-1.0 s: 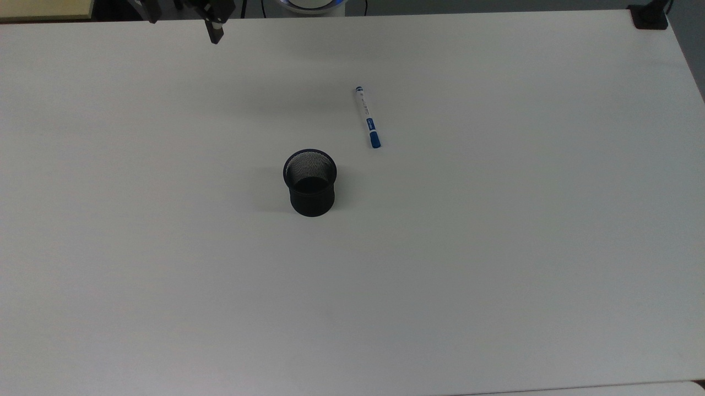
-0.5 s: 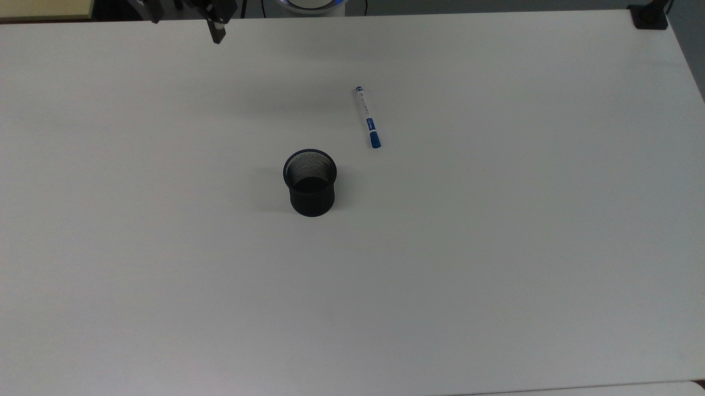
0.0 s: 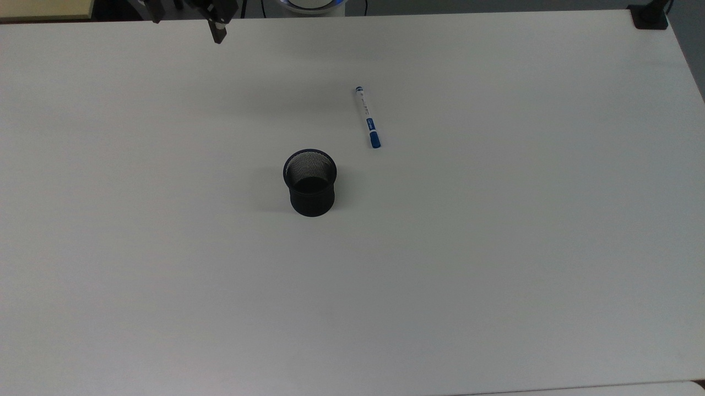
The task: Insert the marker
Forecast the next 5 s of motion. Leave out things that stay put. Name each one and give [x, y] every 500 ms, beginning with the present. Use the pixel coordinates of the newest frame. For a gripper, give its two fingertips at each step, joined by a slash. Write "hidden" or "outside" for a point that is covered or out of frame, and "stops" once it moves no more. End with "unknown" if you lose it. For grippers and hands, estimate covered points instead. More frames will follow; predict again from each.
blue and white marker: [368, 117] [368, 117] [368, 117] [368, 117] [368, 117] [368, 117] [368, 117] [368, 117] [367, 118] [365, 116] [323, 63]
gripper: [164, 22]/[219, 40] [166, 23]/[222, 38] [198, 30]/[255, 35] [251, 48]/[305, 44] [298, 68]/[348, 60] [325, 108]/[372, 98] [345, 124]/[387, 113] [355, 130]/[385, 124] [366, 132]/[376, 130] [367, 131]/[374, 130] [320, 74]/[330, 73]

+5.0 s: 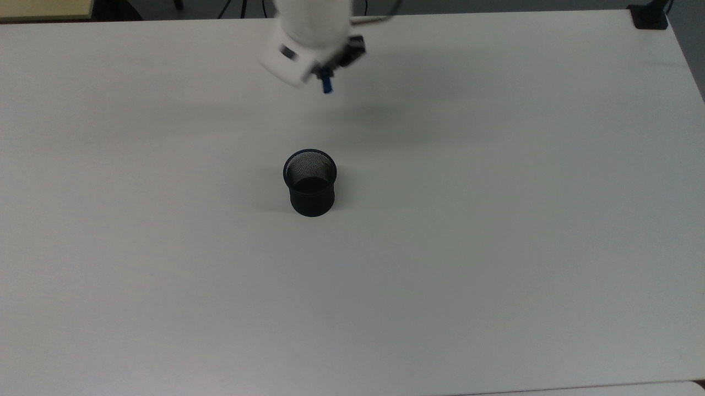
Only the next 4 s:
blue and white marker: [323, 63] [269, 86] [267, 130] [304, 167] [313, 182] stops
gripper: [320, 74]/[329, 73] [260, 92]/[271, 91] [256, 137]/[266, 138] [297, 168]/[306, 170] [308, 189]/[317, 191] [304, 190]/[313, 192] [300, 187]/[320, 192] [295, 173]/[319, 178] [260, 96]/[312, 95]

